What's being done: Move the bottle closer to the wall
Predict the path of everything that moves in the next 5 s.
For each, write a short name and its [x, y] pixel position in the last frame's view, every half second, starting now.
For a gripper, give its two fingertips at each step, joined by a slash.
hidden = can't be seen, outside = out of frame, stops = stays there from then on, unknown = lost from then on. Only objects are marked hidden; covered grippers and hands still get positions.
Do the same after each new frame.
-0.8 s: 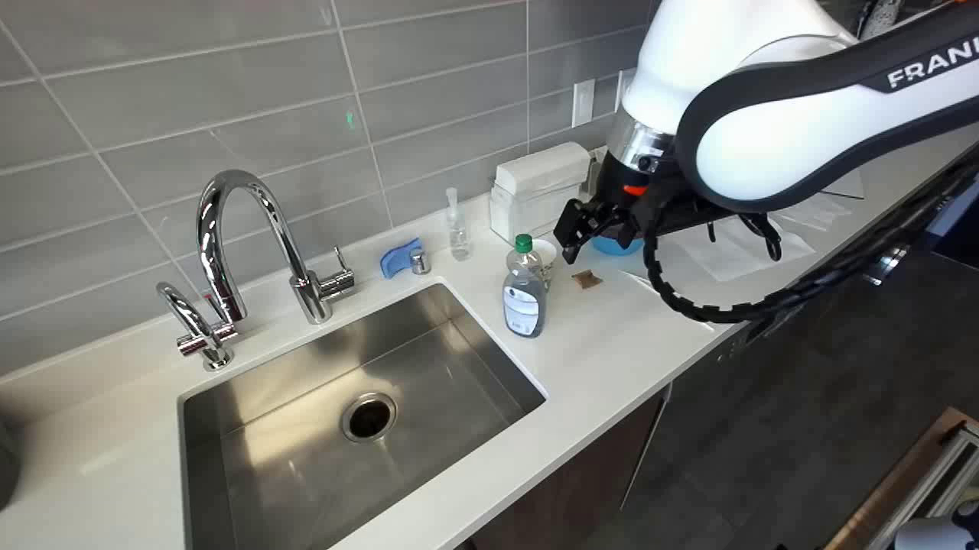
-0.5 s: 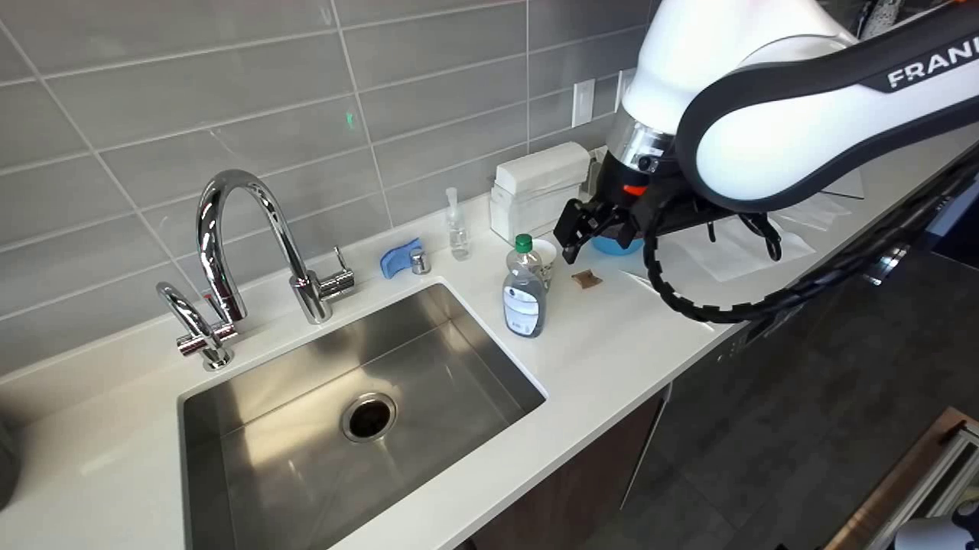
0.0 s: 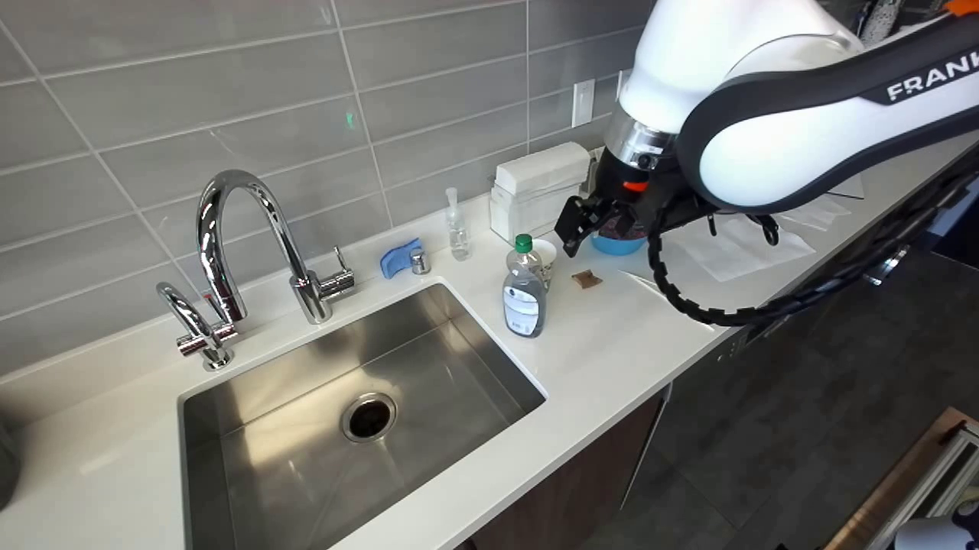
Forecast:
dish soap bottle with green cap: [523, 290] [523, 290] [523, 290] [523, 290] [523, 290] [520, 290] [508, 274] [488, 246] [468, 238] [455, 239] [451, 238]
gripper: [618, 232]/[571, 251] [580, 211]/[542, 236] [551, 217]/[522, 245] [535, 228]/[513, 253] [529, 236]/[512, 255] [523, 243]/[515, 253] [514, 224]/[504, 232] [496, 194]/[484, 199] [475, 190]/[462, 196] [457, 193]/[444, 199] [452, 195]/[439, 200]

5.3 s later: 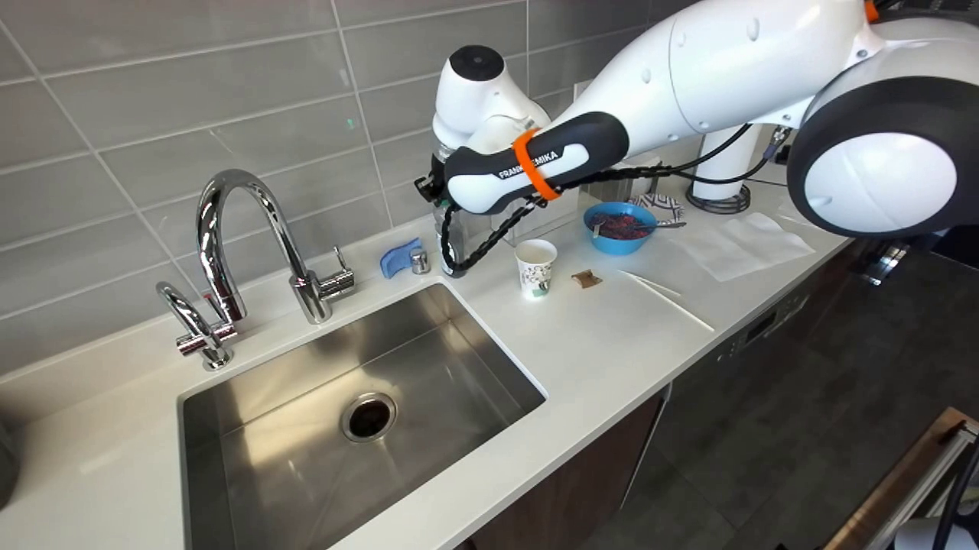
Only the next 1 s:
gripper: [451, 196]/[438, 202] [455, 183]/[422, 197] [499, 210]/[457, 228]

